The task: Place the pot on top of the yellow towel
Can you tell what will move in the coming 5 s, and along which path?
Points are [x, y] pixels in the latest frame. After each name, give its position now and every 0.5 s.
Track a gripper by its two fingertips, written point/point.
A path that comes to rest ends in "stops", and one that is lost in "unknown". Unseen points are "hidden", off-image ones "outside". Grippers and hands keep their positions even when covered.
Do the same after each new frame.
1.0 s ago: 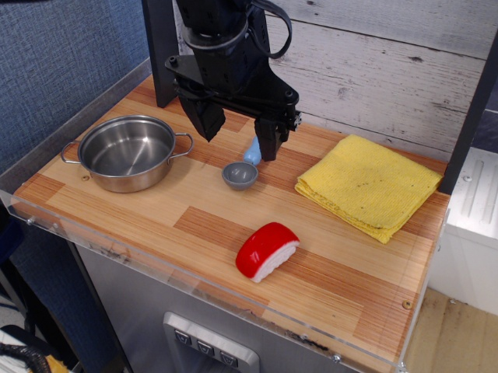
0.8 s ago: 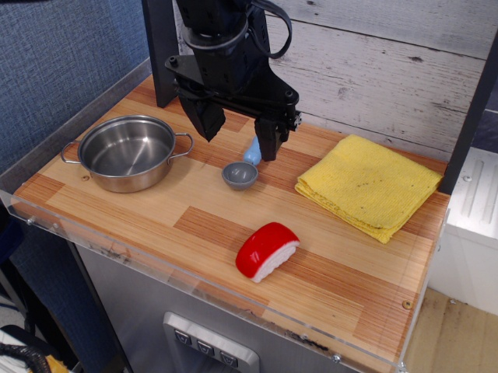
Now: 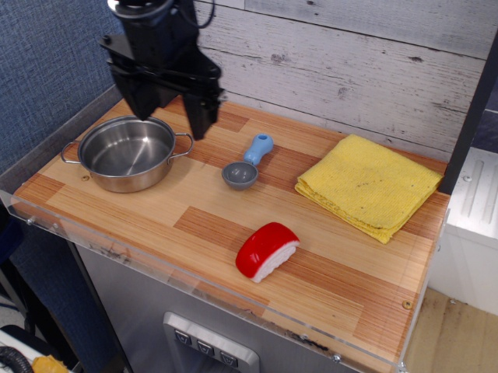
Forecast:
steel pot: [127, 153] [127, 153] [127, 153] [127, 153] [127, 153] [110, 160] [107, 155] [148, 92] [245, 81] [330, 125] [352, 162]
black robot gripper: [143, 120]/[198, 139] [130, 129]/[178, 151] [131, 152]/[172, 175] [129, 172]/[166, 191] [138, 178]/[158, 193] [136, 177]/[148, 188] [140, 163]/[150, 173] [188, 100]/[200, 108] [288, 94]/[300, 101] [373, 139]/[386, 146] [391, 180]/[405, 186]

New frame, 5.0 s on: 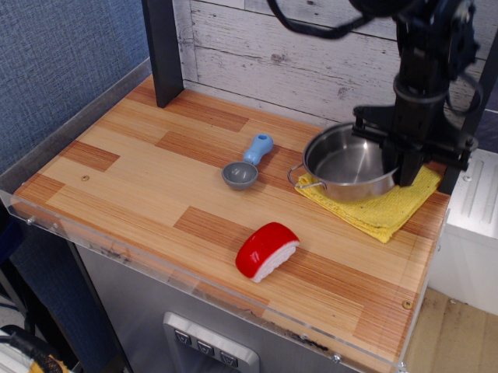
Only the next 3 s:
yellow towel: [368, 186] [365, 185] [354, 182] stops
black robot gripper: [391, 180]/[405, 186] [382, 192]/[405, 203] [335, 190]/[392, 206] [333, 160]/[398, 171] [317, 119]/[386, 122] [286, 78]/[358, 76] [280, 70]/[352, 67]

